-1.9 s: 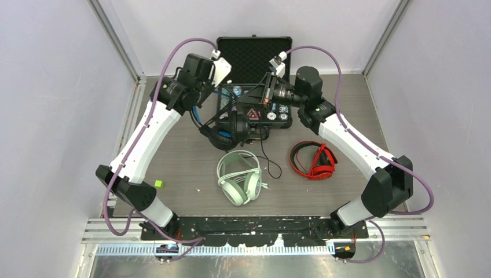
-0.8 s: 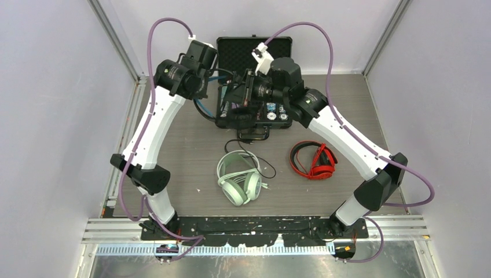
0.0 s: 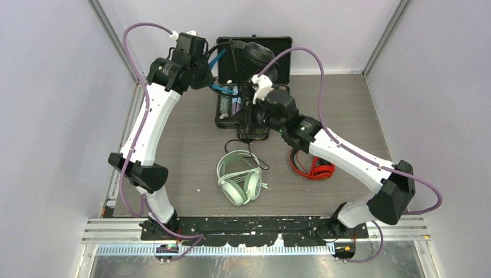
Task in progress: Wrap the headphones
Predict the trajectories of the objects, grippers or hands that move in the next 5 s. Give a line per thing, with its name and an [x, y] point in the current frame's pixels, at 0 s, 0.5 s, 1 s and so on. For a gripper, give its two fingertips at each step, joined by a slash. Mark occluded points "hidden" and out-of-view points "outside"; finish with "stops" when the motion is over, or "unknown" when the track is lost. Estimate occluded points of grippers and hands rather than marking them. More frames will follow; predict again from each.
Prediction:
black and blue headphones: [242, 68] [242, 63] [240, 58] [236, 48] [238, 48] [241, 67] [245, 106] [241, 130] [232, 135] [226, 130] [224, 130]
robot's left gripper: [210, 81]/[212, 81] [210, 78]/[212, 77] [207, 72]/[209, 72] [204, 69]/[205, 69] [214, 60]/[215, 59] [227, 70]/[228, 70] [223, 91]/[224, 92] [226, 106]/[226, 107] [210, 105]/[211, 106] [203, 102]/[204, 103] [200, 103]/[201, 104]
robot's right gripper: [233, 117]/[235, 116] [237, 137]/[241, 134] [250, 159]/[253, 157] [255, 153]/[255, 153] [257, 138]/[257, 138] [278, 104]/[278, 104] [285, 86]/[285, 86] [281, 91]/[281, 91] [273, 95]/[273, 95] [256, 101]/[256, 101] [263, 99]/[263, 99]

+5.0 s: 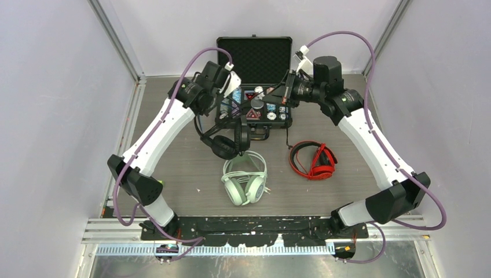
black and blue headphones: [224, 131] [223, 128] [226, 118] [232, 100] [238, 77] [238, 70] [238, 71] [239, 71] [238, 68] [236, 66] [236, 61]
robot's left gripper: [200, 103]/[201, 105] [198, 104]/[199, 105] [200, 103]/[202, 104] [196, 97]/[198, 97] [207, 86]/[209, 86] [207, 84]/[208, 83] [207, 86]/[208, 86] [208, 86]/[210, 86] [207, 84]/[209, 83] [205, 81]/[206, 80] [204, 75]/[205, 75]
robot's right gripper: [264, 100]/[264, 100] [264, 101]/[264, 101] [237, 110]/[237, 110] [223, 117]/[223, 117] [225, 117]/[226, 117] [229, 113]/[230, 112] [228, 114]/[231, 111] [228, 112]/[234, 109] [230, 108]/[238, 103] [229, 106]/[239, 100] [227, 117]/[236, 109]

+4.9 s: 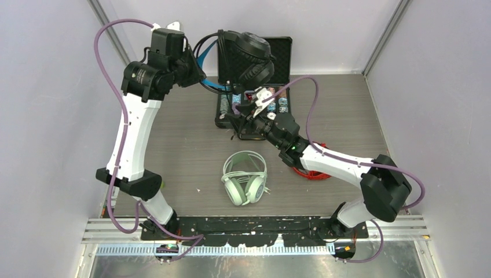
black and blue headphones: [236, 61] [237, 59] [238, 58] [238, 58] [239, 58] [231, 55] [226, 56] [235, 90] [240, 121] [224, 129] [197, 144]
robot's left gripper: [203, 75]/[204, 75] [205, 73]/[206, 72] [205, 72]/[207, 71] [206, 72]/[207, 71] [206, 72]/[208, 71] [197, 67]/[199, 66] [190, 68]/[191, 68] [214, 93]/[215, 93] [217, 103]/[217, 104] [201, 107]/[201, 108] [176, 127]/[176, 128]
robot's right gripper: [226, 114]/[236, 106] [224, 123]/[233, 114] [223, 132]/[230, 124] [222, 135]/[228, 127] [223, 130]/[223, 130] [231, 132]/[232, 132] [241, 125]/[241, 125] [251, 104]/[251, 104] [260, 115]/[260, 115] [247, 117]/[247, 117] [220, 139]/[220, 139]

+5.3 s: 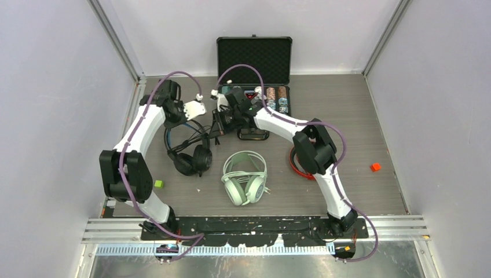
black and blue headphones: [189, 148] [189, 148] [190, 145] [193, 140] [189, 140] [181, 145] [178, 149] stops
robot's left gripper: [172, 125]/[173, 126] [169, 131]/[169, 132] [163, 129]/[168, 142] [167, 123]/[176, 140] [162, 112]/[180, 125] [156, 118]/[174, 116] [180, 130]/[195, 127] [193, 133]/[201, 131] [192, 139]/[199, 138] [183, 121]/[203, 118] [180, 90]/[200, 89]
robot's right gripper: [211, 137]/[211, 137] [209, 141]/[209, 141] [212, 136]/[212, 135] [212, 134]/[212, 134] [210, 134]/[210, 134] [198, 150]/[198, 150] [202, 156]/[202, 155] [208, 152]/[210, 151] [212, 149]/[214, 147] [216, 137]/[224, 130] [252, 103]/[273, 101]

